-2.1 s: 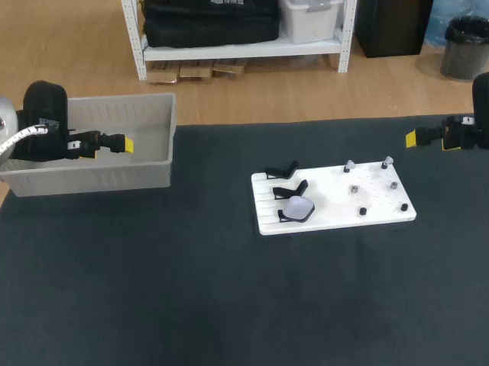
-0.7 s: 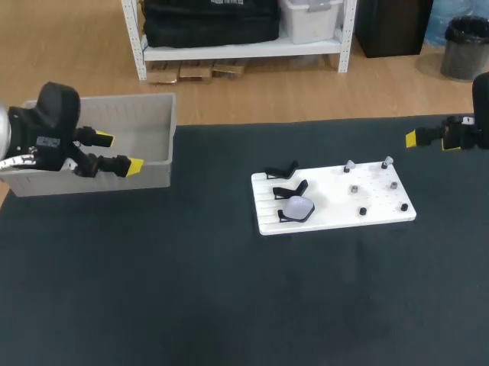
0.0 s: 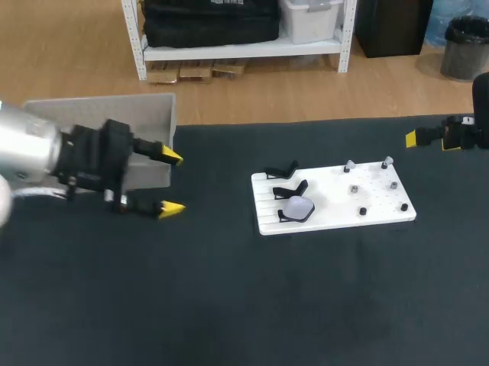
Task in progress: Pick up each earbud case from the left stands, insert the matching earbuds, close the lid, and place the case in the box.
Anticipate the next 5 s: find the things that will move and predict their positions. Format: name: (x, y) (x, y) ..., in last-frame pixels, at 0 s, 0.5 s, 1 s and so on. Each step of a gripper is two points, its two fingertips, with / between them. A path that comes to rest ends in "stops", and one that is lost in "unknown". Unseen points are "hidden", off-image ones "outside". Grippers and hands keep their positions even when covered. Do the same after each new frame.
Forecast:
lavender earbud case: (298, 208) (298, 208) (298, 208) (298, 208) (298, 208) (298, 208) (298, 208) (298, 207) (289, 187) (291, 163) (310, 157)
robot's left gripper: (180, 162)/(181, 206) (221, 177)/(231, 218) (236, 184)/(247, 222) (260, 189)/(271, 223) (279, 191)/(287, 223) (291, 198)/(298, 223) (295, 202)/(299, 220) (297, 208)/(299, 216) (285, 188)/(286, 197) (289, 162)/(292, 171) (310, 156)/(313, 165)
robot's right gripper: (409, 144)/(443, 147) (409, 144)/(443, 147) (409, 144)/(443, 147) (409, 144)/(443, 147) (409, 144)/(443, 147) (409, 144)/(443, 147) (409, 144)/(443, 147) (409, 144)/(443, 147) (409, 144)/(443, 147) (368, 160)/(402, 156) (338, 171)/(373, 163)

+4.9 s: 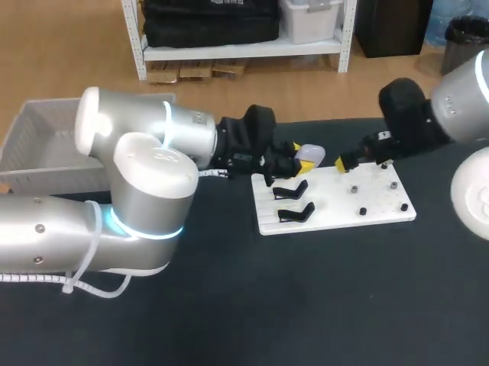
lavender earbud case: (309, 156) (314, 158) (318, 157) (307, 146) (300, 142) stops
robot's left gripper: (307, 156)/(310, 165) (314, 159)/(316, 168) (318, 161)/(320, 170) (309, 150)/(311, 159) (301, 146)/(304, 154) stops
robot's right gripper: (341, 170)/(376, 162) (331, 167)/(366, 159) (334, 159)/(369, 151) (370, 151)/(405, 137) (389, 162)/(426, 144) (385, 168)/(421, 147) (377, 172)/(405, 155) (382, 165)/(399, 154) (385, 169)/(401, 159) (383, 169)/(398, 161) (386, 169)/(397, 163)

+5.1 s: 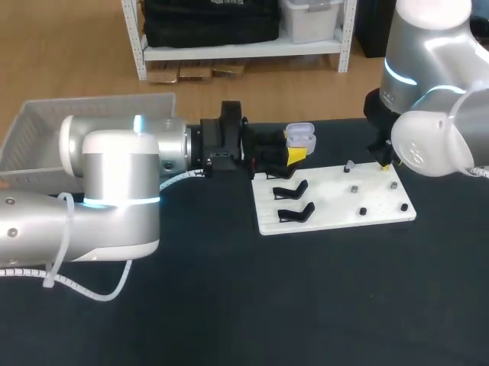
lavender earbud: hidden hidden (393, 149) (394, 147) (389, 144) (364, 134) (348, 134) (336, 135) (323, 133) (310, 131) (308, 131)
robot's right gripper: (386, 169)/(397, 163) (388, 167)/(394, 164) (391, 156)/(398, 152) (390, 154)/(398, 149) (389, 152)/(398, 147) (358, 141)/(368, 141) (350, 133)/(359, 137) (329, 137)/(339, 139) (313, 135)/(322, 136) (308, 133)/(318, 134) (306, 134)/(315, 135)

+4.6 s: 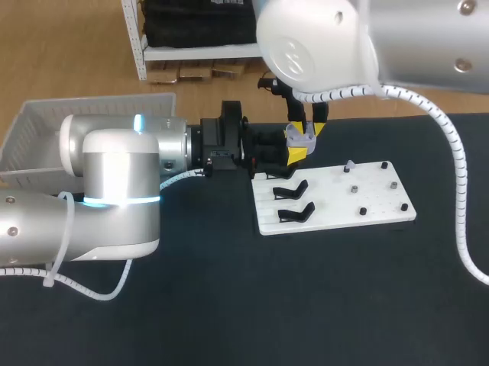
robot's right gripper: (309, 133)/(318, 134) (306, 135)/(315, 135) (306, 136)/(315, 136) (307, 138)/(316, 138) (305, 140)/(317, 141) (297, 132)/(329, 133) (310, 145)/(365, 147) (336, 134)/(387, 134) (339, 138)/(384, 142) (328, 151)/(369, 157) (345, 162)/(365, 165)

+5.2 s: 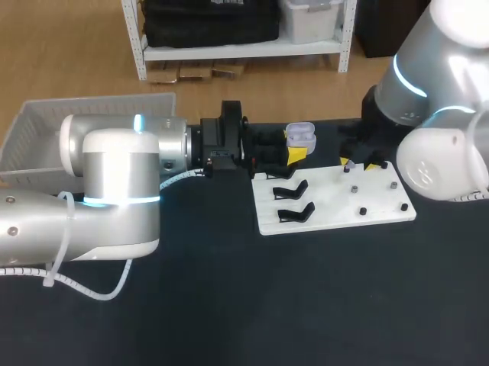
lavender earbud: (350, 165) (350, 165) (350, 165) (350, 165) (350, 165) (350, 163) (350, 145) (351, 122) (338, 113) (314, 117) (303, 126)
robot's right gripper: (346, 165)/(365, 169) (345, 166)/(362, 170) (345, 169)/(361, 174) (345, 170)/(357, 174) (345, 170)/(355, 173) (346, 169)/(353, 171) (354, 153)/(362, 155) (356, 132)/(364, 132) (334, 115)/(342, 113) (309, 121)/(316, 120) (297, 128)/(304, 126)

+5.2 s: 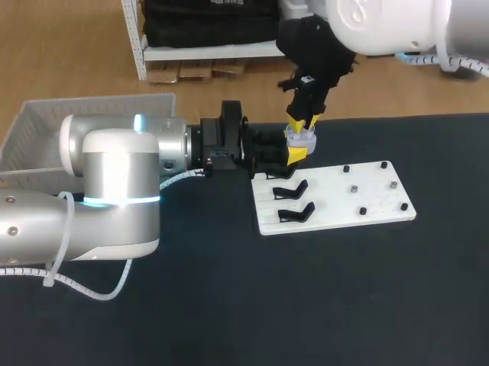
lavender earbud: (303, 129) (300, 133) (298, 134) (297, 135) stops
robot's right gripper: (298, 131)/(305, 129) (296, 136)/(303, 134) (294, 136)/(300, 133) (294, 139)/(300, 136) (294, 141)/(301, 138) (293, 140)/(301, 137) (294, 141)/(303, 137) (293, 141)/(304, 137) (291, 129)/(303, 125) (296, 107)/(310, 104) (300, 118)/(313, 115)

